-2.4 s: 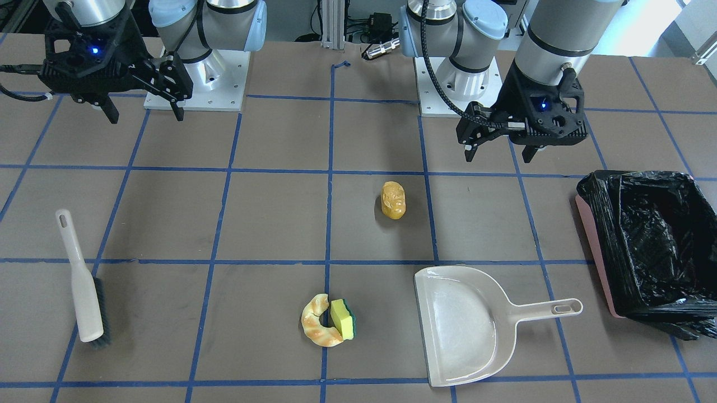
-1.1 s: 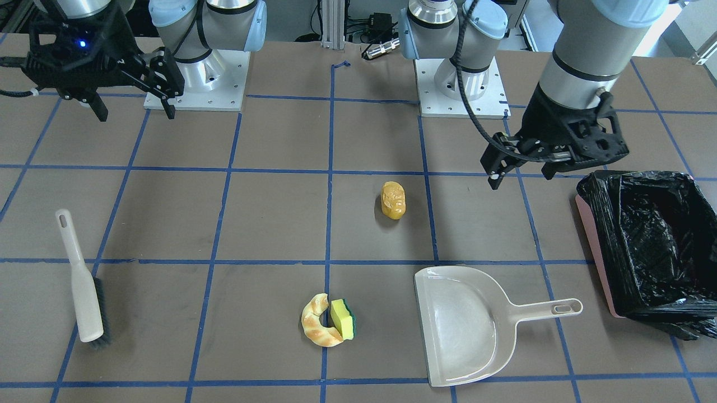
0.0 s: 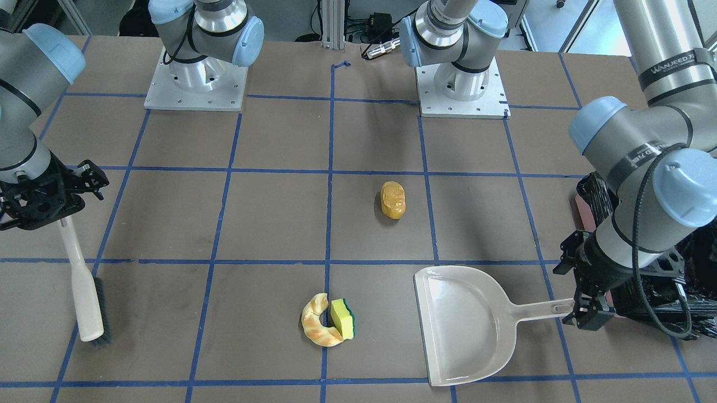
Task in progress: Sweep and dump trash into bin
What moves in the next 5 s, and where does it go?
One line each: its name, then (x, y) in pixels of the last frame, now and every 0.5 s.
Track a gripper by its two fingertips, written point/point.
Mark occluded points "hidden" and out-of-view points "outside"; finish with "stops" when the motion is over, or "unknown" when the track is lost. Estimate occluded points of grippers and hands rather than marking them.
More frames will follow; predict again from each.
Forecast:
white hand brush: (85, 287) (85, 287) (85, 287) (85, 286) (85, 286) (84, 286) (107, 279) (149, 275) (198, 275) (246, 274) (278, 274)
white dustpan: (473, 322) (473, 322) (473, 322) (473, 323) (474, 323) (475, 323) (458, 327) (447, 330) (444, 331) (441, 333) (438, 334)
robot's left gripper: (558, 275)/(567, 321) (551, 297)/(563, 342) (546, 297)/(558, 342) (551, 292)/(564, 336) (544, 294)/(554, 328) (547, 305)/(552, 320) (545, 314)/(548, 330) (514, 316)/(517, 333) (508, 319)/(512, 335) (513, 320)/(517, 336) (517, 321)/(520, 338)
robot's right gripper: (100, 197)/(52, 217) (90, 213)/(43, 232) (91, 221)/(48, 238) (92, 222)/(53, 238) (80, 228)/(66, 233) (77, 224)/(62, 228) (103, 212)/(89, 215) (150, 200)/(136, 202) (224, 200)/(211, 200) (282, 207)/(271, 206) (296, 210)/(284, 208)

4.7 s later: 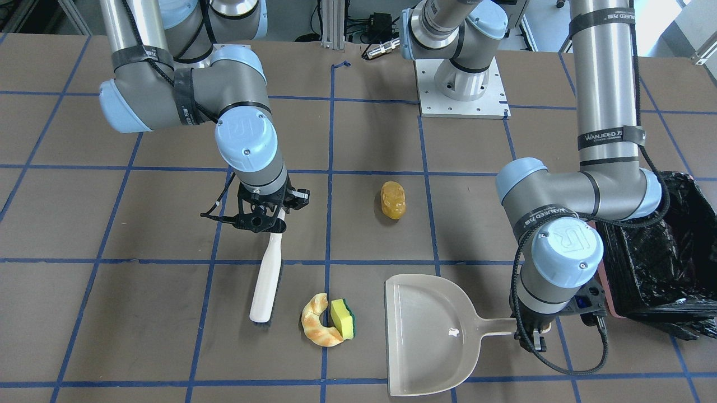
white hand brush: (268, 274) (286, 274) (304, 273) (332, 270) (369, 263) (385, 263) (345, 282) (311, 299) (372, 289) (372, 266) (343, 238)
white dustpan: (439, 334) (438, 335) (436, 336) (436, 337) (435, 338) (435, 338) (435, 338) (435, 338) (435, 338) (443, 329) (455, 315)
curved croissant: (318, 321) (324, 323) (329, 325) (342, 328) (361, 333) (375, 336) (375, 336) (377, 335) (410, 320) (430, 307) (444, 295)
yellow-green sponge: (343, 319) (347, 322) (352, 324) (361, 333) (375, 347) (385, 357) (385, 357) (388, 358) (425, 365) (444, 358) (453, 344)
robot's right gripper: (291, 210)/(279, 208) (302, 209)/(290, 208) (319, 208)/(307, 207) (356, 204)/(345, 204) (403, 199)/(392, 201) (386, 186)/(374, 187) (327, 203)/(314, 203) (318, 230)/(305, 230) (373, 226)/(361, 227) (407, 201)/(395, 203) (363, 187)/(351, 188)

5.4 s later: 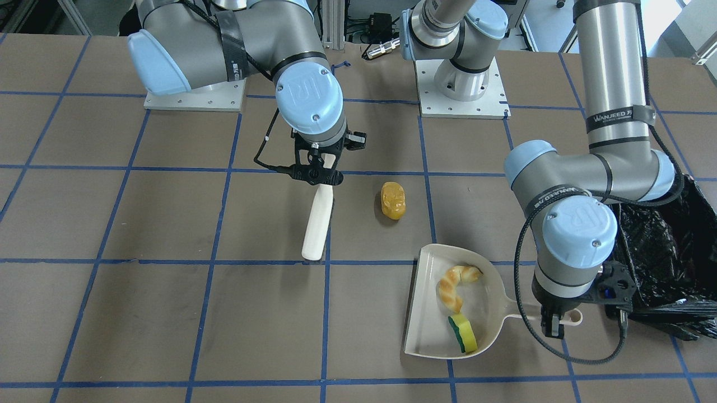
white hand brush: (319, 215) (328, 202) (336, 190) (345, 178) (370, 189) (397, 203) (423, 216) (409, 218) (391, 219) (365, 222) (288, 248)
white dustpan: (465, 303) (461, 277) (456, 251) (452, 224) (451, 224) (450, 225) (449, 226) (443, 224) (437, 222) (435, 219) (464, 217)
curved croissant: (456, 285) (452, 261) (449, 236) (445, 212) (446, 211) (448, 211) (450, 212) (445, 210) (438, 208) (435, 206) (461, 202)
yellow-green sponge: (462, 332) (457, 305) (453, 277) (448, 249) (452, 248) (456, 250) (460, 251) (453, 249) (445, 246) (442, 244) (472, 247)
golden-brown potato: (393, 200) (393, 200) (393, 200) (393, 200) (410, 211) (428, 223) (445, 235) (440, 232) (432, 227) (428, 223) (458, 224)
robot's left gripper: (545, 309)/(545, 326) (536, 258)/(535, 272) (523, 234)/(522, 246) (521, 228)/(520, 241) (523, 230)/(522, 242) (524, 231)/(524, 243) (521, 231)/(520, 244) (512, 231)/(511, 243) (504, 231)/(503, 243) (505, 230)/(504, 243) (544, 234)/(544, 248)
robot's right gripper: (340, 147)/(328, 145) (339, 120)/(329, 116) (362, 113)/(353, 108) (381, 129)/(372, 124) (419, 154)/(409, 151) (442, 164)/(432, 162) (443, 165)/(433, 163) (437, 168)/(427, 167) (408, 160)/(397, 157) (379, 160)/(368, 157) (304, 179)/(291, 176)

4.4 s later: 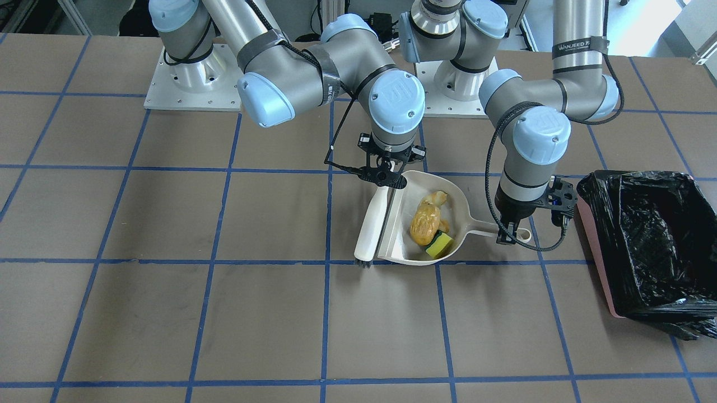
white hand brush: (374, 219) (298, 245) (210, 269) (100, 290) (85, 299) (82, 296) stops
white dustpan: (431, 219) (460, 217) (517, 214) (629, 207) (685, 214) (715, 246) (708, 263) (704, 269) (706, 252) (708, 237) (705, 234)
curved croissant: (432, 206) (458, 203) (511, 198) (617, 193) (678, 198) (713, 233) hidden hidden hidden (641, 245) (641, 245)
yellow-green sponge: (438, 244) (468, 247) (528, 247) (646, 242) (700, 249) hidden hidden (708, 280) hidden hidden hidden
golden-brown potato: (425, 223) (454, 224) (511, 223) (624, 216) (683, 222) (711, 255) (701, 255) (683, 246) (649, 224) (620, 204) (620, 204)
robot's left gripper: (504, 230)/(502, 243) (538, 234)/(537, 248) (621, 233)/(622, 249) outside outside outside outside outside outside outside outside
robot's right gripper: (384, 159)/(373, 156) (314, 175)/(301, 173) (210, 205)/(197, 203) (126, 224)/(112, 223) (108, 237)/(95, 237) (106, 235)/(93, 235) (104, 234)/(91, 233) (105, 234)/(91, 234) (115, 235)/(71, 234) (92, 231)/(42, 229) (44, 200)/outside

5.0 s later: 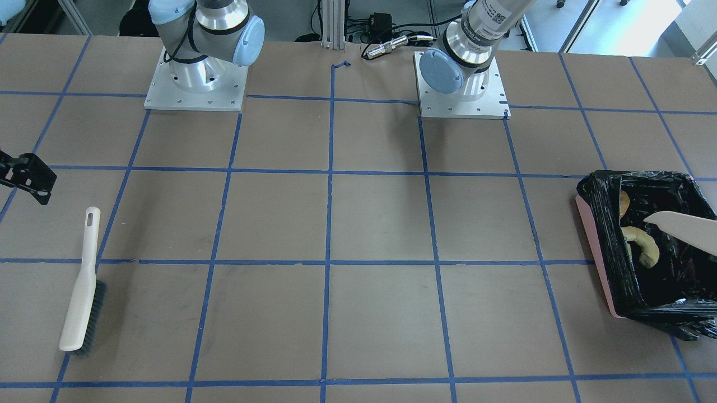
white dustpan: (706, 234) (629, 260) (552, 285) (504, 309) (487, 331) (477, 333) (469, 330) stops
robot's left gripper: outside outside (648, 303)/(650, 319) (585, 320)/(588, 336) (569, 331)/(572, 347) (557, 329)/(561, 346) (548, 324)/(551, 341) (545, 321)/(549, 337) (542, 318)/(546, 335) (545, 303)/(551, 337) (584, 295)/(565, 333)
robot's right gripper: (45, 201)/outside (14, 164)/outside (100, 159)/(34, 155) (176, 137)/(114, 131) (180, 139)/(118, 134) (175, 141)/(112, 137) (177, 140)/(113, 139) stops

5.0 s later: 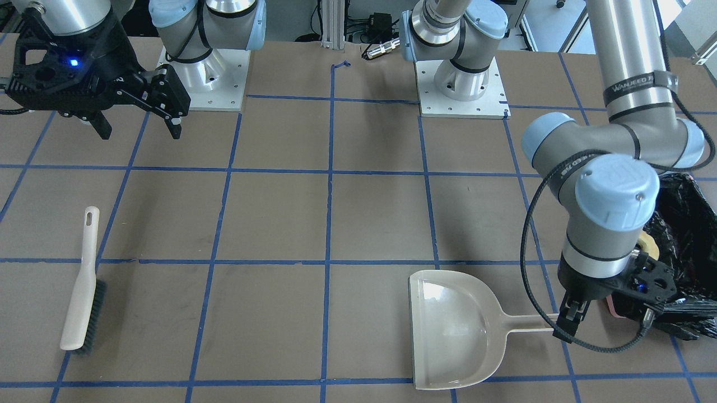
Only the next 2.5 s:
robot's left gripper: (584, 296)/(565, 333) (593, 272)/(554, 300) (582, 230)/(531, 247) (540, 196)/(485, 202) (517, 185)/(462, 179) (518, 170)/(463, 163)

